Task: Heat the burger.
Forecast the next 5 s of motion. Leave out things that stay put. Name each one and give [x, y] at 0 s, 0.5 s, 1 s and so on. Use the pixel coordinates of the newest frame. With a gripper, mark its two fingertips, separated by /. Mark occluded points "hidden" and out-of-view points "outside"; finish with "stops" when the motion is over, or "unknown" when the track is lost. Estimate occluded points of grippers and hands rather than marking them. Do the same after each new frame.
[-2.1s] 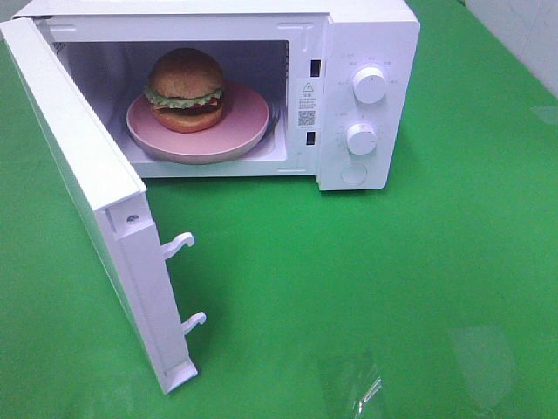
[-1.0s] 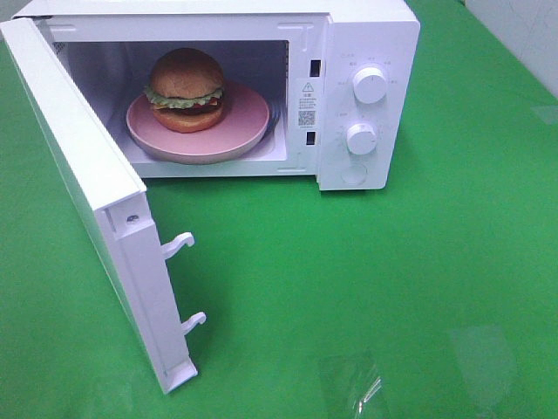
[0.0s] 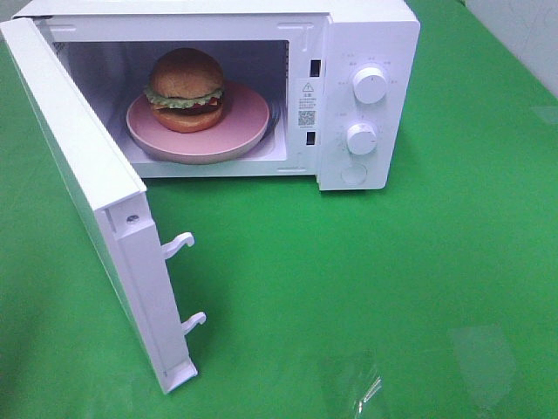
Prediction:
white microwave door: [98, 190] [98, 190] [98, 190] [98, 190] [98, 190] [98, 190] [98, 190] [98, 190] [106, 187] [141, 161] [169, 131]
left gripper: outside outside outside outside outside outside outside [28, 177]/[32, 227] [59, 181]/[66, 226] [115, 169]/[124, 214] [172, 152]/[187, 195]

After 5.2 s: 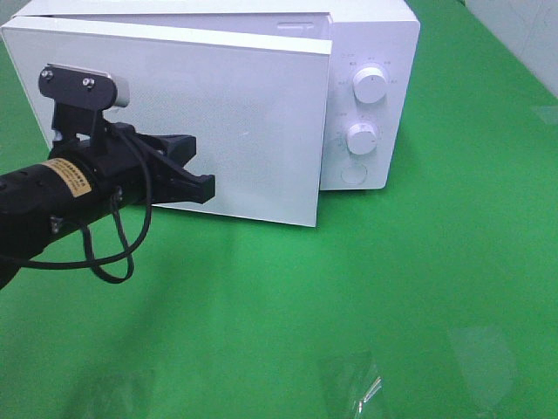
white microwave door: [174, 121] [176, 114] [176, 113] [176, 110] stops
left gripper: [194, 146]/[212, 188] [221, 115]/[245, 151] [236, 104]/[262, 136] [254, 109]/[282, 139] [275, 113]/[303, 143] [298, 116]/[324, 144] [281, 124]/[302, 156] [191, 128]/[204, 179] [101, 132]/[106, 202] [47, 134]/[47, 216] outside

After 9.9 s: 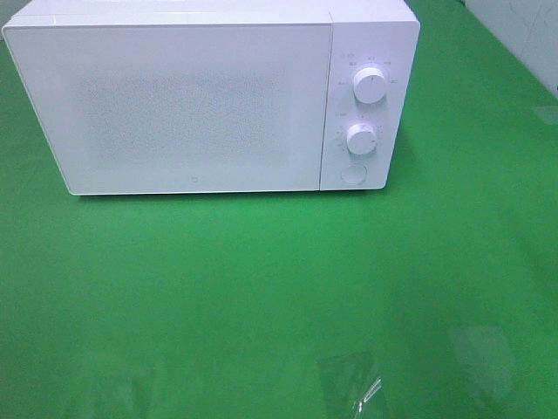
right gripper: outside outside [460, 120]/[539, 124] [393, 127]/[465, 130] [348, 130]/[414, 133] [337, 130]/[401, 133] [332, 131]/[395, 133] [329, 132]/[390, 133] [329, 135]/[389, 136] [345, 135]/[376, 140] [348, 131]/[374, 146]

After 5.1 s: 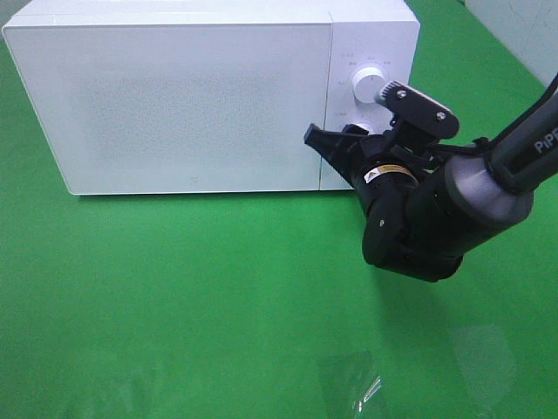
right gripper: [349, 130]/[374, 147] [360, 125]/[363, 153] [362, 124]/[360, 154] [360, 123]/[362, 154] [362, 121]/[367, 164] [369, 136]/[383, 160] [378, 156]/[402, 153] [386, 175]/[420, 146] outside outside outside

